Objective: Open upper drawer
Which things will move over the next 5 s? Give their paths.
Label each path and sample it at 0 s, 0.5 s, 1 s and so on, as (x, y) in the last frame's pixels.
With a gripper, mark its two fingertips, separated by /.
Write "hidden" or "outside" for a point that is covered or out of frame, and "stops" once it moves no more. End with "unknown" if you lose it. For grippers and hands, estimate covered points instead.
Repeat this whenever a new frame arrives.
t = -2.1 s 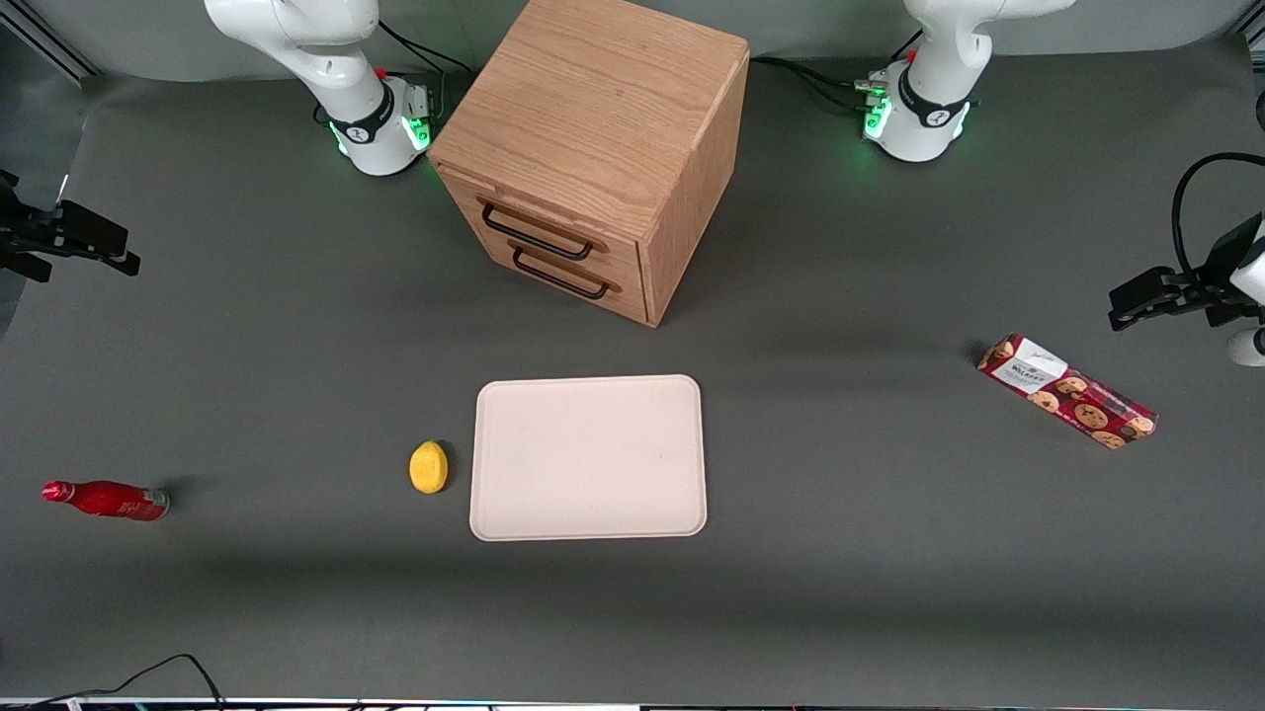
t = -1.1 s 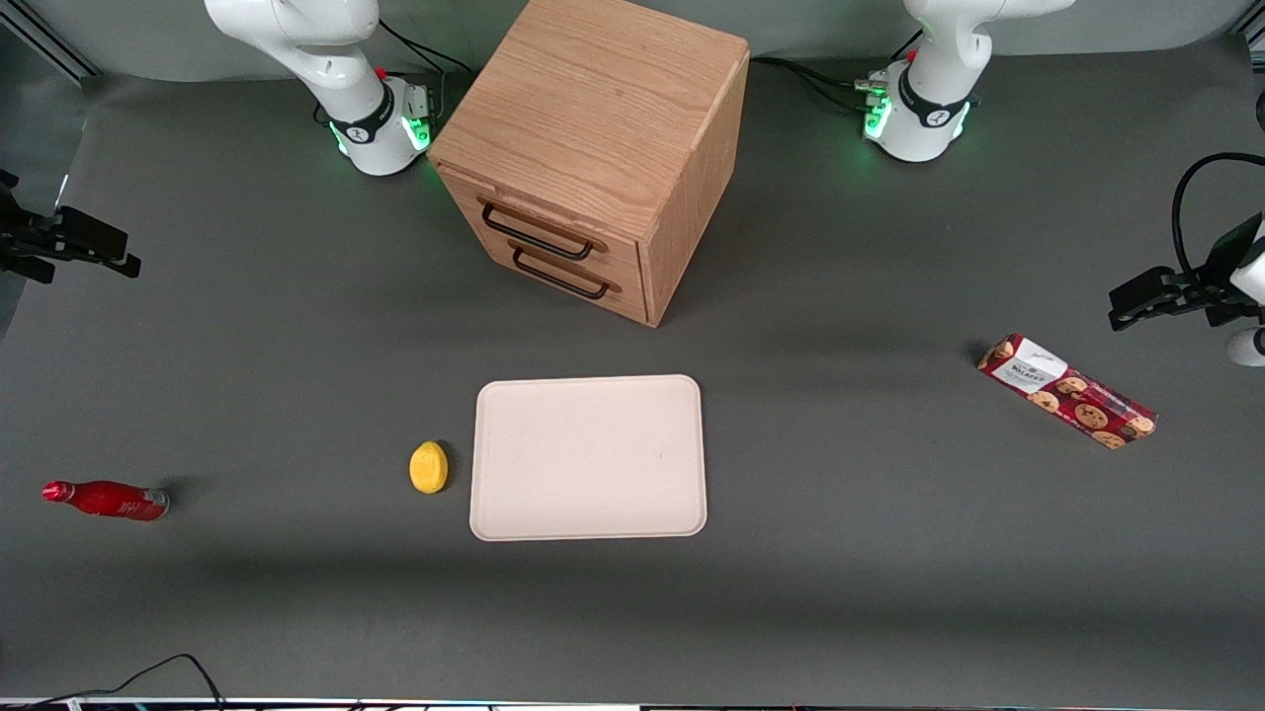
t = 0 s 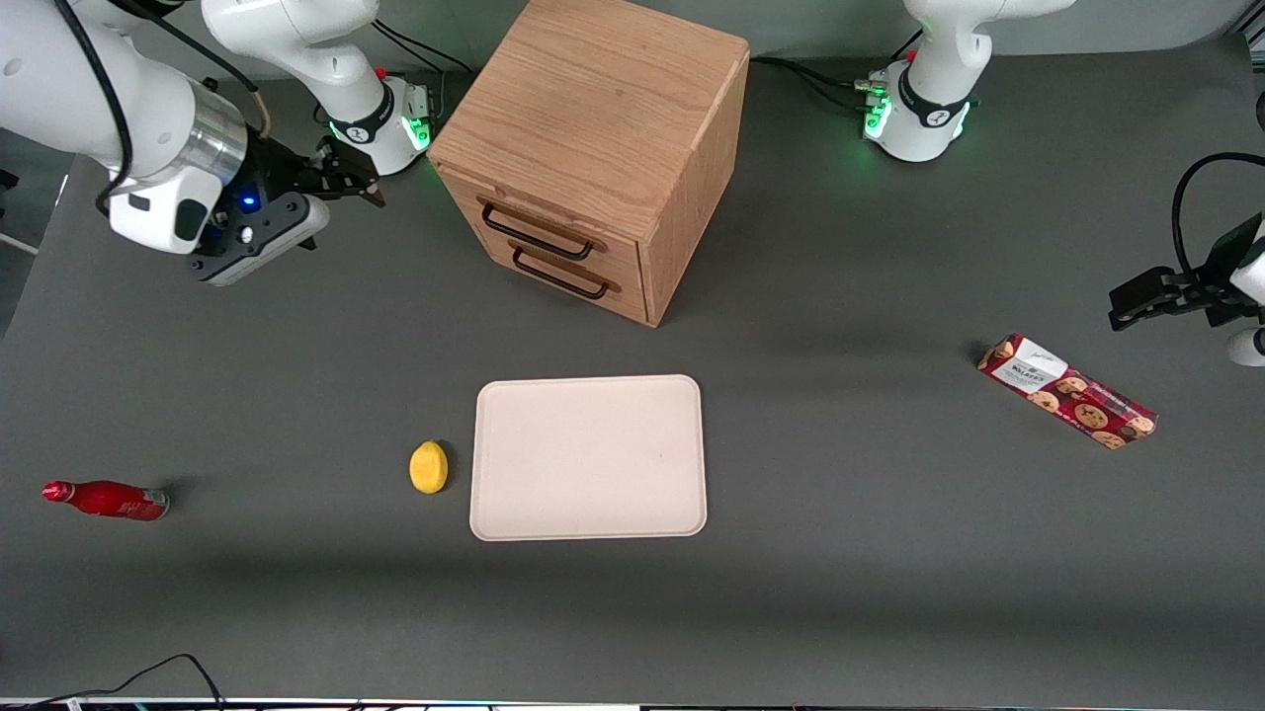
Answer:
wooden upper drawer with black handle: (575, 170) (575, 170) (575, 170) (575, 170) (575, 170) (575, 171) (572, 174) (570, 178) (564, 190) (553, 209) (544, 226)
gripper: (314, 241)/(378, 202) (394, 242)/(452, 199) (452, 252)/(500, 205) (491, 261)/(534, 214) (495, 271)/(535, 225) (497, 274)/(535, 228) (499, 278)/(536, 232) (502, 284)/(539, 239) (483, 302)/(520, 257) (474, 319)/(512, 274) (466, 340)/(505, 295)

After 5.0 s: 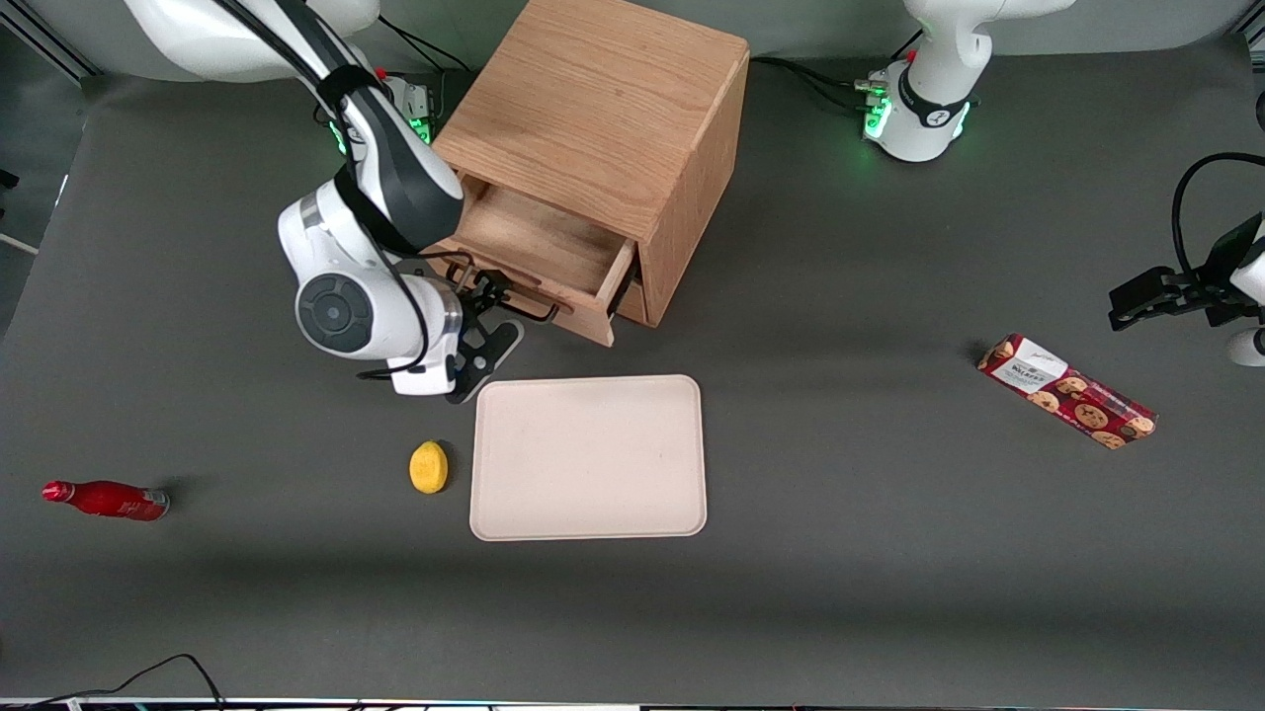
wooden upper drawer with black handle: (544, 227) (535, 242) (527, 257) (522, 265) (519, 271) stops
gripper: (465, 342)/(503, 298) (450, 357)/(489, 313) (436, 369)/(476, 326) (423, 380)/(463, 337) (418, 383)/(457, 340) (415, 385)/(454, 342) (402, 388)/(445, 337) (327, 368)/(381, 313) (174, 305)/(250, 278) (94, 298)/(169, 290) (85, 293)/(160, 286)

